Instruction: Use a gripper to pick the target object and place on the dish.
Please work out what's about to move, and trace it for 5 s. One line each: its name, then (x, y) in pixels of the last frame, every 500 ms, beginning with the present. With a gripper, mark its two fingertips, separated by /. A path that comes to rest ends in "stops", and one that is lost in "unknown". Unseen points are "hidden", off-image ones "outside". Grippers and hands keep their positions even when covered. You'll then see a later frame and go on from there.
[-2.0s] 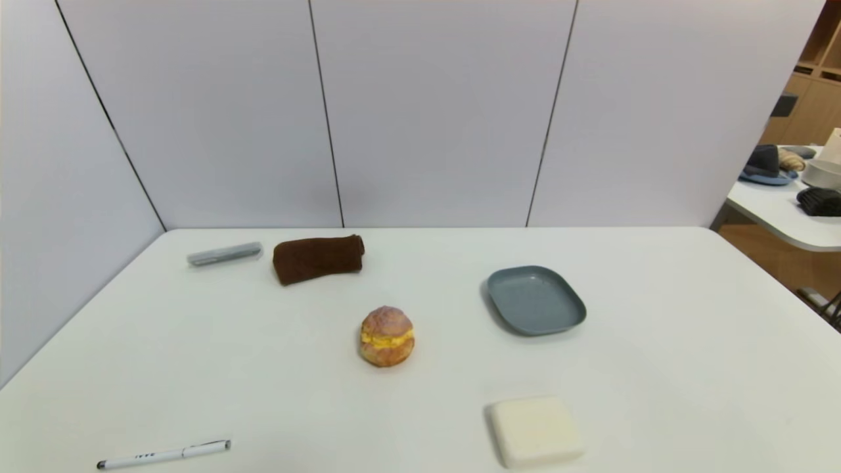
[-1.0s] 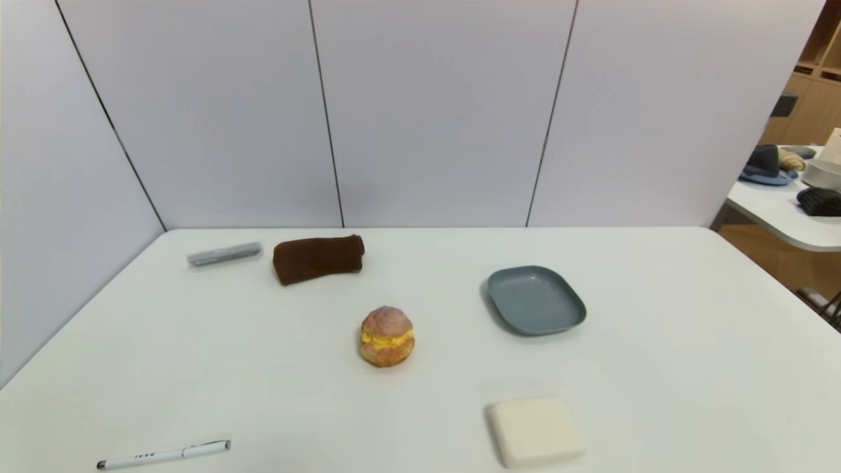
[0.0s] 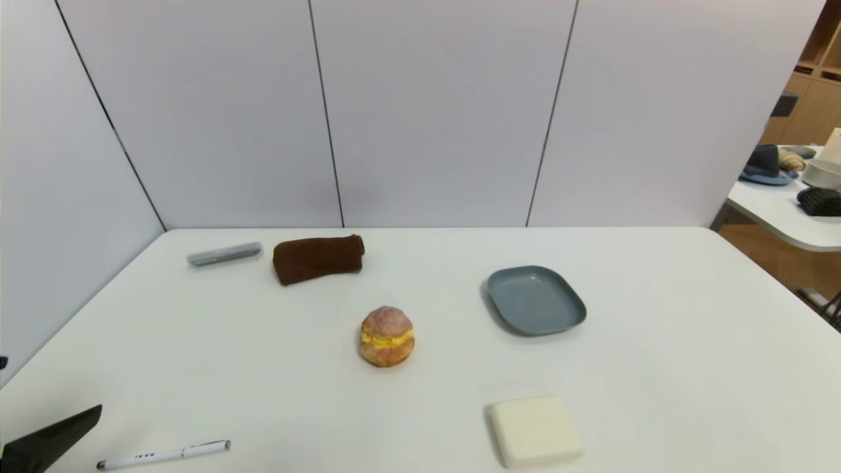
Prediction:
brown rolled towel: (318, 258) (318, 258) (318, 258) (318, 258) (318, 258) (318, 258) (318, 258) (320, 259) (322, 254) (389, 253) (467, 252)
robot's left gripper: outside/(78, 420) (121, 268)/(162, 332) (245, 230)/(257, 283) (312, 209)/(322, 253) (326, 221)/(335, 259) (317, 233)/(327, 268) (318, 242)/(328, 276) (321, 253)/(325, 269) (322, 251)/(324, 259) (373, 239)/(375, 248) (464, 246)/(467, 257)

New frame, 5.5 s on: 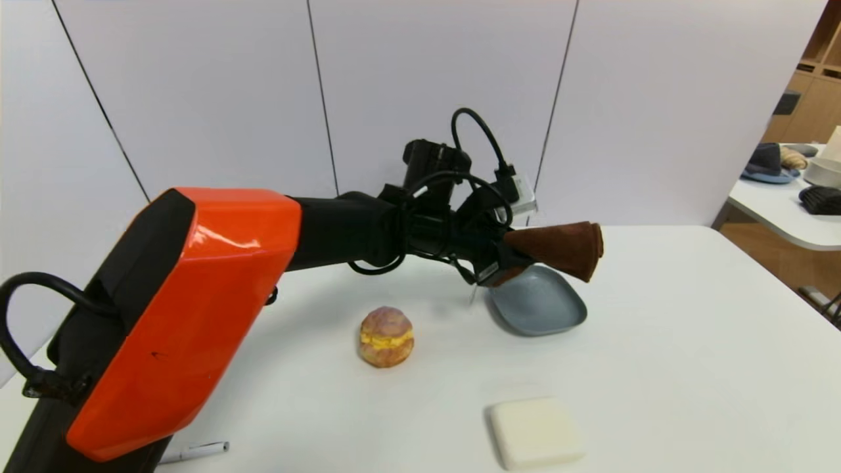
brown rolled towel: (551, 251) (557, 282) (557, 291) (556, 286) (552, 293) stops
robot's left gripper: (534, 243)/(538, 256) (543, 274)/(548, 287) (543, 282)/(548, 295) (543, 276)/(548, 289) (538, 264)/(551, 297) (527, 246)/(545, 292) (481, 209)/(508, 262) (330, 223)/(366, 280) (125, 289)/(190, 358) outside/(54, 454) outside

